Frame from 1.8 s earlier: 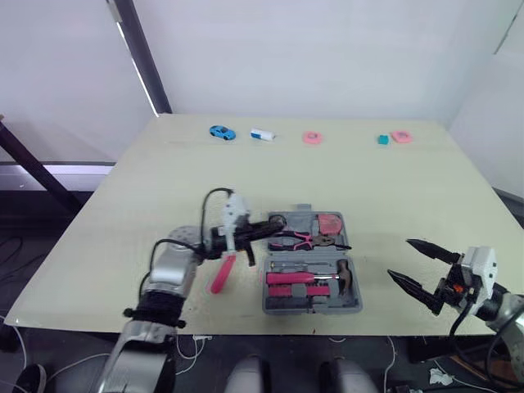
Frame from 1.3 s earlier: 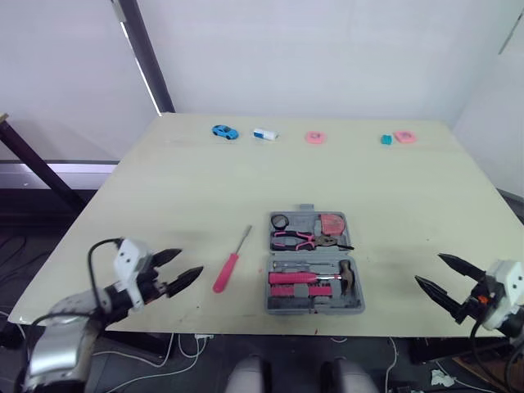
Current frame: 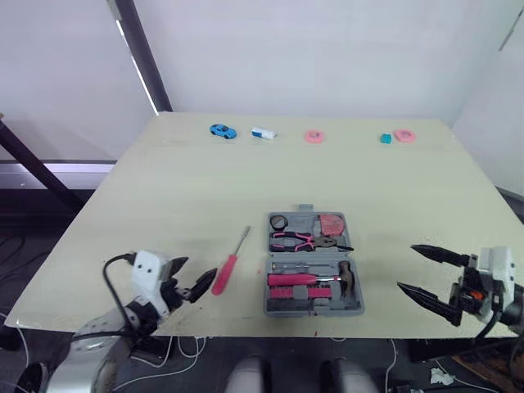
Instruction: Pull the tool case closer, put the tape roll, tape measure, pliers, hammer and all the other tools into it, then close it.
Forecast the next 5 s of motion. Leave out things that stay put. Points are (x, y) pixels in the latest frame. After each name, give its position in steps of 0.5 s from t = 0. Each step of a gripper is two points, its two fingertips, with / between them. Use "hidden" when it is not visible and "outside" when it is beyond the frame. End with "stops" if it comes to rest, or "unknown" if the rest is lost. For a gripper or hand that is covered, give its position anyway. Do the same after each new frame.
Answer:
pink-handled screwdriver: (231, 261) (231, 261) (230, 260) (230, 259) (244, 261) (280, 267) (298, 283) (304, 304) (311, 305) stops
left gripper: (188, 258)/(217, 269) (219, 256)/(251, 261) (224, 255)/(251, 259) (227, 255)/(242, 257) (242, 257)/(249, 260) (277, 262)/(282, 271) (296, 277)/(299, 288) (304, 295)/(307, 308) (311, 298)/(316, 309) (319, 291)/(324, 315) (321, 289)/(326, 314)
right gripper: (410, 246)/(397, 283) (375, 229)/(368, 273) (375, 233)/(368, 277) (375, 232)/(368, 275) (380, 234)/(372, 276) (389, 240)/(382, 282) (399, 246)/(393, 288) (408, 249)/(402, 291) (407, 251)/(401, 294) (406, 255)/(401, 300) (404, 256)/(400, 301)

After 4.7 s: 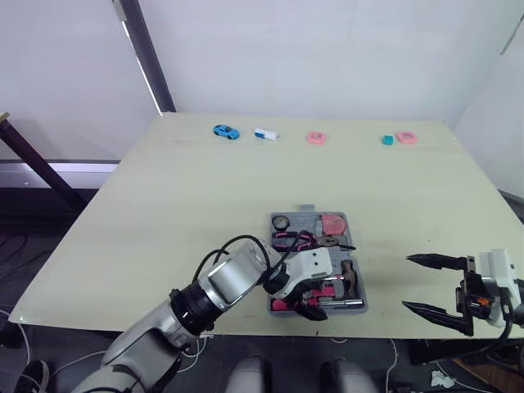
left gripper: (322, 287)/(327, 318) (321, 291)/(325, 311) (320, 295)/(323, 304) (309, 278)/(311, 283) (291, 248)/(292, 251) (165, 264)/(192, 279) (159, 266)/(187, 280) (200, 262)/(218, 272) (241, 258)/(248, 263) (267, 255)/(269, 257) (269, 259)/(271, 260)
right gripper: (405, 257)/(401, 302) (404, 255)/(399, 300) (403, 254)/(397, 297) (406, 251)/(396, 290) (412, 247)/(396, 279) (443, 271)/(418, 296) (450, 275)/(427, 298) (410, 267)/(397, 282) (369, 258)/(368, 267) (344, 253)/(349, 257) (345, 258)/(350, 261)

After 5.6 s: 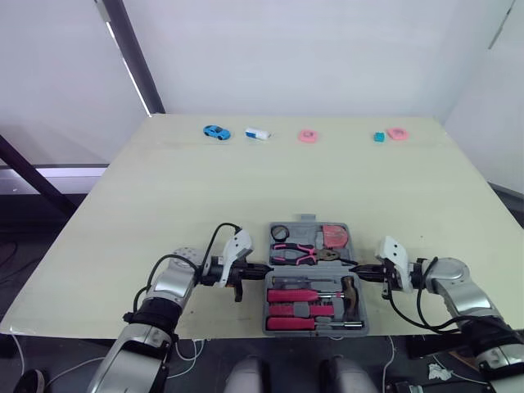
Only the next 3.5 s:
grey tool case: (314, 279) (313, 279) (312, 279) (311, 279) (311, 279) (311, 276) (311, 288) (312, 301)
left gripper: (272, 268)/(274, 270) (264, 260)/(266, 263) (257, 253)/(259, 256) (267, 262)/(269, 264) (286, 295)/(288, 299) (288, 309)/(290, 314) (254, 303)/(256, 307) (220, 296)/(223, 300)
right gripper: (349, 269)/(354, 273) (359, 261)/(362, 263) (368, 252)/(371, 254) (370, 238)/(365, 243) (347, 232)/(339, 237) (332, 229)/(327, 231) (344, 244)/(350, 253) (359, 263)/(374, 279)

